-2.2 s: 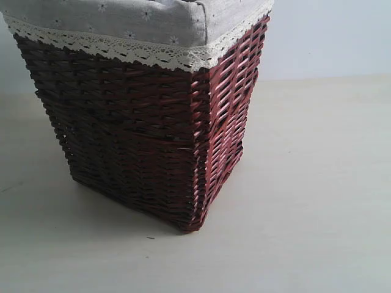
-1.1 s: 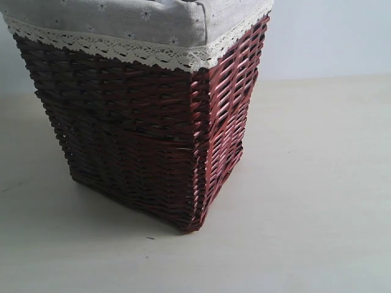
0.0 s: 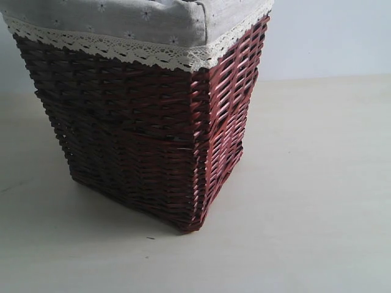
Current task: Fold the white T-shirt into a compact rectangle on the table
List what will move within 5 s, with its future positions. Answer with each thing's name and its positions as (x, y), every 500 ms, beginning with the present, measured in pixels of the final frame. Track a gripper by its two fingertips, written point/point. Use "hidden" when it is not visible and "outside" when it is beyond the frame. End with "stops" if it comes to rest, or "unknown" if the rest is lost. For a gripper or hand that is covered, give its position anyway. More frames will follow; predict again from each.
dark red wicker basket: (148, 98) (148, 98) (148, 98) (141, 99) (132, 98) (123, 96) (120, 96) stops

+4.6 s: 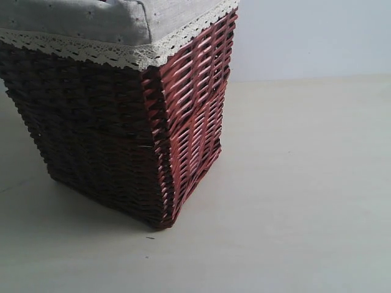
dark red wicker basket: (117, 96) (117, 96) (117, 96) (114, 96) (115, 96) (118, 96) (119, 96) (115, 96) (118, 96) (119, 96) (127, 92)
white T-shirt with red lettering: hidden hidden hidden hidden hidden hidden (20, 134) (22, 160) (25, 187) (26, 193) (26, 193)

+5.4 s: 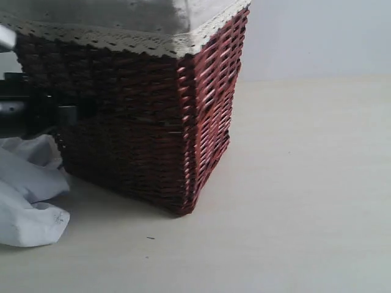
dark red wicker basket: (136, 89) (179, 65) (199, 54) stops
white T-shirt with red lettering: (26, 193) (26, 193) (26, 193) (26, 193) (26, 193) (26, 193) (26, 194) (26, 195) (50, 195) (81, 195) (80, 204)
robot's left gripper: (100, 113)/(100, 113) (166, 82)/(167, 82) (208, 74)/(208, 74) outside (71, 161)/(71, 161) (47, 168)/(73, 181) (63, 181)/(63, 181) (27, 166)/(55, 187) (51, 193)/(53, 194) (135, 126)/(136, 126) (88, 137)/(107, 145)

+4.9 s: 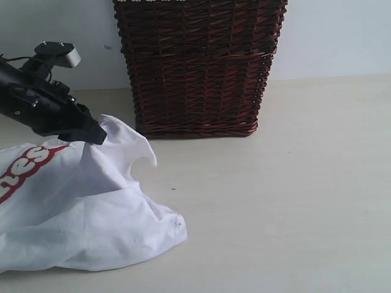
white T-shirt with red lettering: (79, 204) (82, 204) (82, 206) (81, 210) (80, 214) (79, 215) (78, 209) (75, 200) (77, 201) stops
robot's left gripper: (94, 135)/(107, 140) (71, 99)/(94, 106) (52, 144)/(58, 147) (26, 208)/(27, 208) outside (29, 122)/(55, 124) (58, 148)/(77, 153) (56, 102)/(58, 103) (26, 131)/(56, 136) (2, 102)/(28, 105) (64, 174)/(65, 174)

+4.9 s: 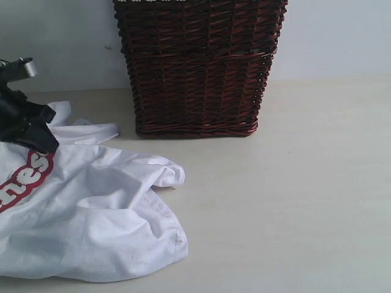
white T-shirt with red lettering: (77, 200) (82, 206) (103, 219) (103, 219) (103, 219) (103, 219) (103, 219) (103, 219) (103, 219) (103, 219) (112, 216)
robot's left gripper: (51, 151)/(58, 151) (110, 242)/(111, 242) (157, 242)/(157, 242) (100, 96)/(100, 96) (68, 56)/(68, 57) (59, 46)/(60, 47) outside (6, 47)/(7, 47) (4, 44)/(4, 44) (2, 41)/(3, 41) (2, 41)/(3, 41)
robot's right gripper: outside outside outside outside outside outside outside (288, 151)/(310, 151) (223, 207)/(246, 201) (195, 210)/(213, 203) (209, 184)/(210, 184)

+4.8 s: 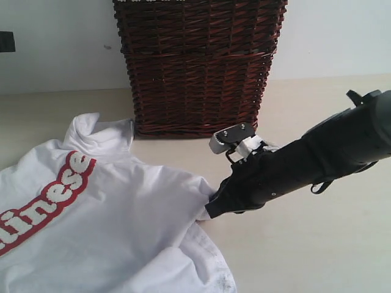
white T-shirt with red lettering: (103, 219) (127, 212) (134, 219) (134, 219) (135, 218) (142, 215) (145, 216) (149, 218) (156, 218) (162, 218) (168, 219)
robot's left gripper: (2, 41)/(3, 41) (2, 41)/(3, 41) (4, 43)/(4, 43) (4, 43)/(5, 43) (5, 44)/(5, 44) (4, 42)/(4, 42) (6, 44)/(6, 44) (6, 44)/(6, 44) (24, 65)/(25, 65) (43, 92)/(54, 94) (62, 119)/(81, 124)
robot's right gripper: (210, 209)/(211, 209) (221, 124)/(222, 123) (235, 128)/(253, 119) (251, 188)/(272, 177) (254, 170)/(256, 169) (267, 161)/(268, 161) (285, 144)/(305, 130) (247, 212)/(248, 211) (276, 234)/(276, 234) (356, 244)/(357, 243) (321, 204)/(322, 204)

